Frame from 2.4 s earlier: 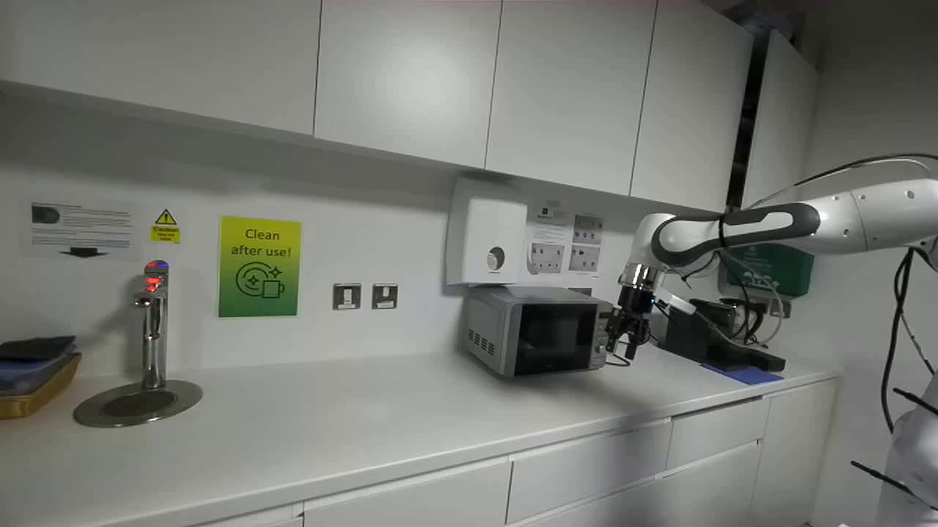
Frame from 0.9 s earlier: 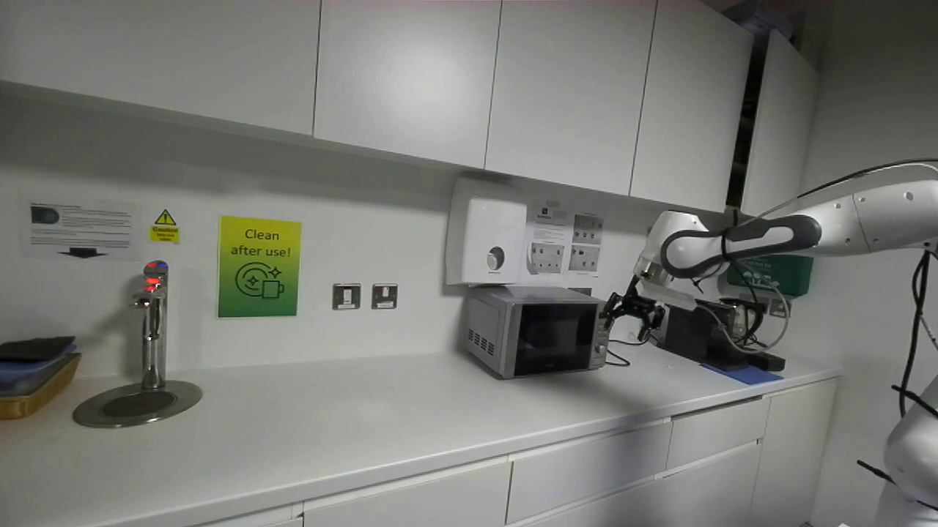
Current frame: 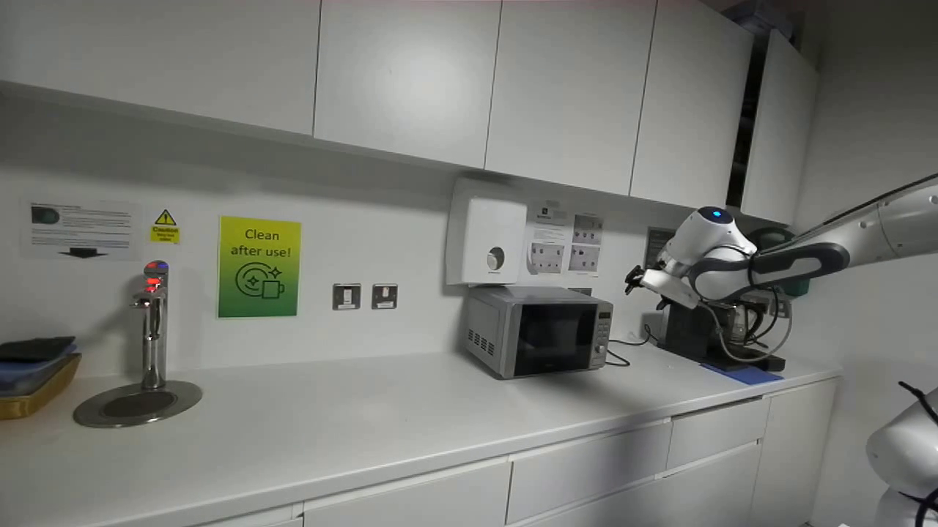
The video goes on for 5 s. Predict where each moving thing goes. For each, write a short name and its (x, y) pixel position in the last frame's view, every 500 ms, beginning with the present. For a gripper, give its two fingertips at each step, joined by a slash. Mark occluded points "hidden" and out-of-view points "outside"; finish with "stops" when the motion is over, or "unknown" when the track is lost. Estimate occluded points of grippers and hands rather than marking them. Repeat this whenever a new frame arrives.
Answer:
gripper: (656, 306)/(628, 293) (671, 290)/(644, 275) (674, 268)/(649, 252) (662, 248)/(642, 229) (660, 251)/(640, 231) (681, 240)/(662, 220) (680, 232)/(666, 210) (667, 220)/(658, 197) (653, 208)/(647, 184) (634, 210)/(631, 186) (632, 208)/(631, 184)

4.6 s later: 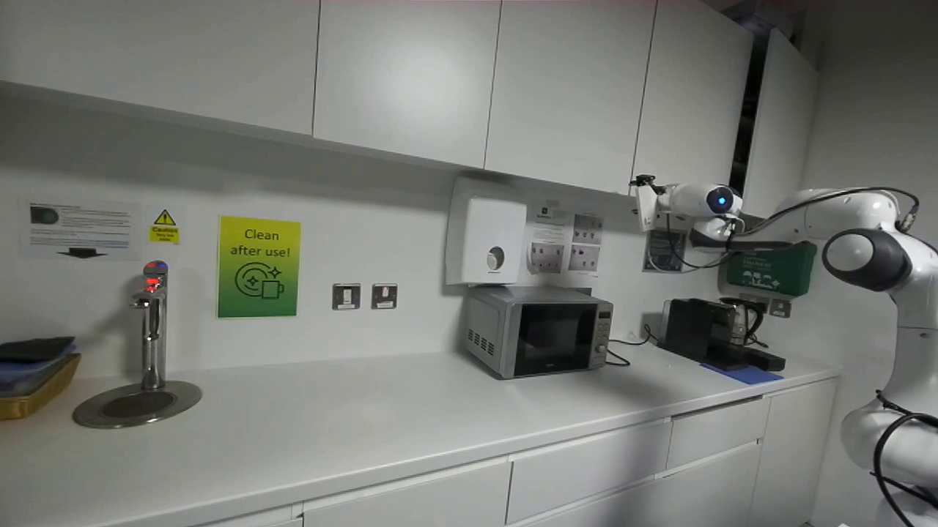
gripper: (634, 210)/(630, 185) (631, 208)/(630, 184) (628, 211)/(627, 186) (628, 210)/(628, 186) (628, 210)/(628, 186) (630, 210)/(630, 186) (637, 201)/(640, 177) (624, 204)/(631, 180) (613, 203)/(621, 178) stops

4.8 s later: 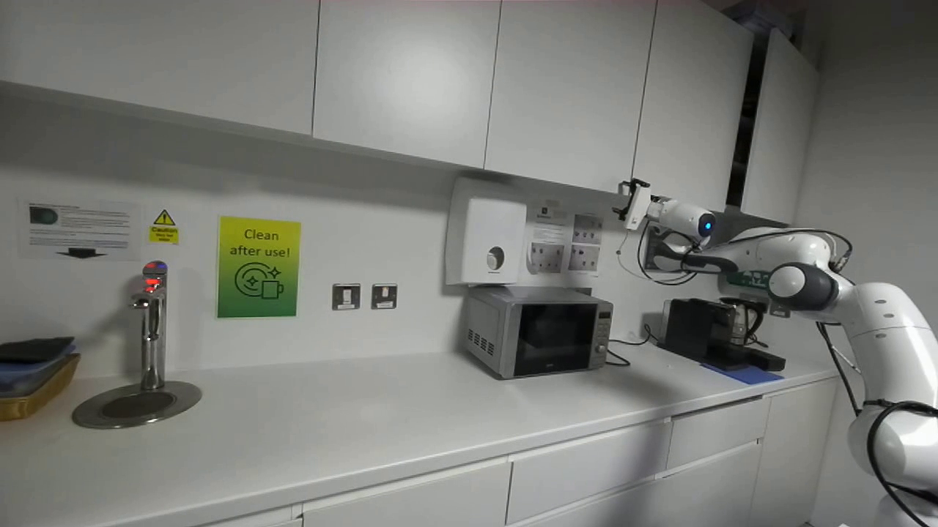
gripper: (614, 208)/(621, 184) (610, 201)/(619, 177) (609, 193)/(618, 170) (609, 191)/(618, 169) (609, 191)/(619, 169) (607, 189)/(617, 168) (607, 188)/(617, 167) (606, 186)/(616, 165) stops

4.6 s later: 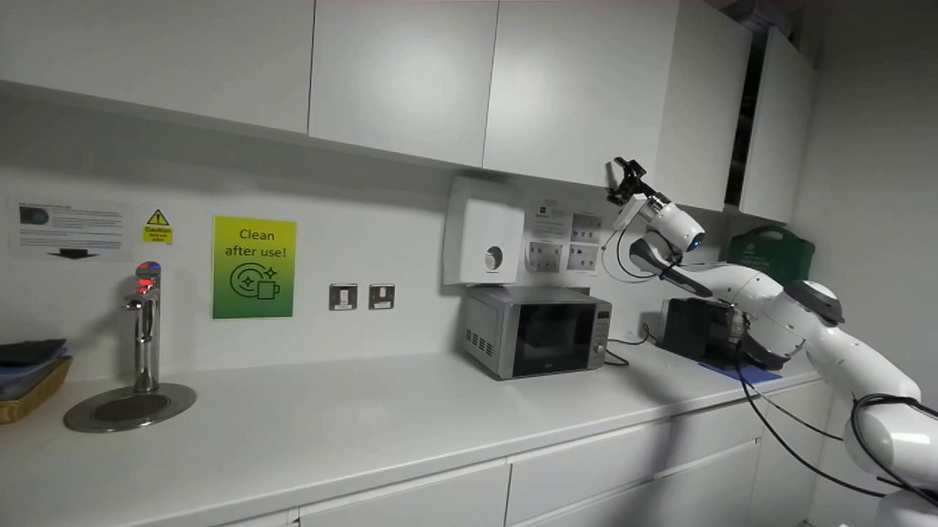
white cabinet door: (579, 75) (584, 74) (589, 73) (594, 72) (605, 70) (613, 68) stops
gripper: (603, 180)/(615, 159) (602, 180)/(614, 159) (606, 180)/(618, 158) (614, 180)/(627, 156) (625, 178)/(637, 152) (629, 177)/(642, 148) (630, 177)/(645, 147) (632, 172)/(650, 141) (627, 176)/(640, 145) (622, 182)/(631, 151) (615, 196)/(621, 164)

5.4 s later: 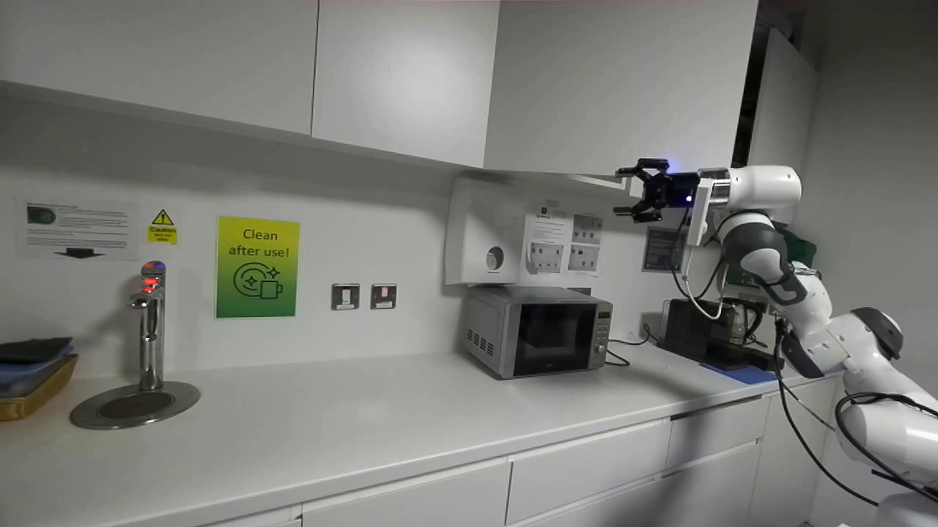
gripper: (613, 209)/(615, 175) (617, 225)/(614, 191) (624, 238)/(616, 204) (629, 247)/(619, 212) (636, 253)/(624, 217) (636, 253)/(624, 217) (636, 253)/(624, 217) (630, 263)/(616, 228) (625, 280)/(608, 245) (627, 297)/(606, 263) (626, 318)/(602, 284)

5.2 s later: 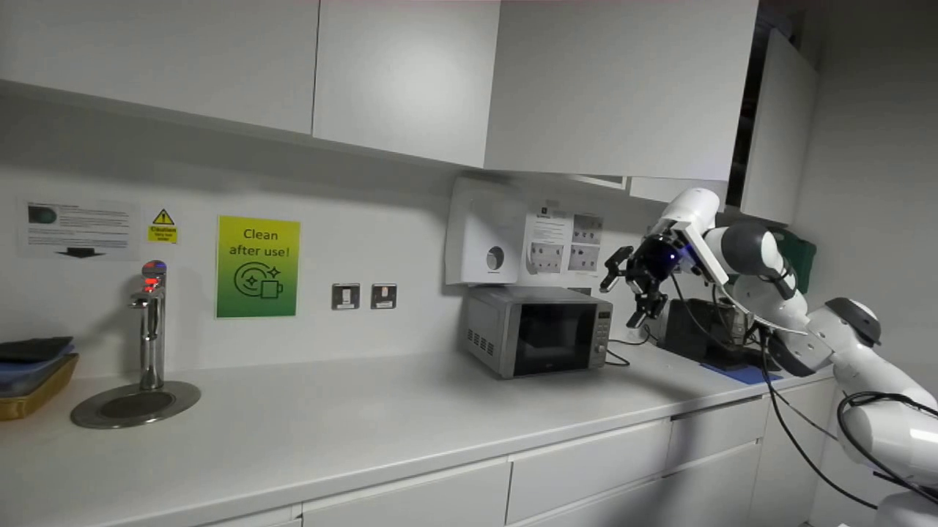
gripper: (626, 326)/(601, 293) (636, 340)/(608, 309) (650, 346)/(620, 316) (662, 346)/(632, 316) (676, 347)/(644, 318) (686, 347)/(654, 319) (693, 348)/(661, 320) (698, 348)/(666, 321) (704, 347)/(672, 321) (709, 347)/(676, 321) (711, 346)/(679, 320)

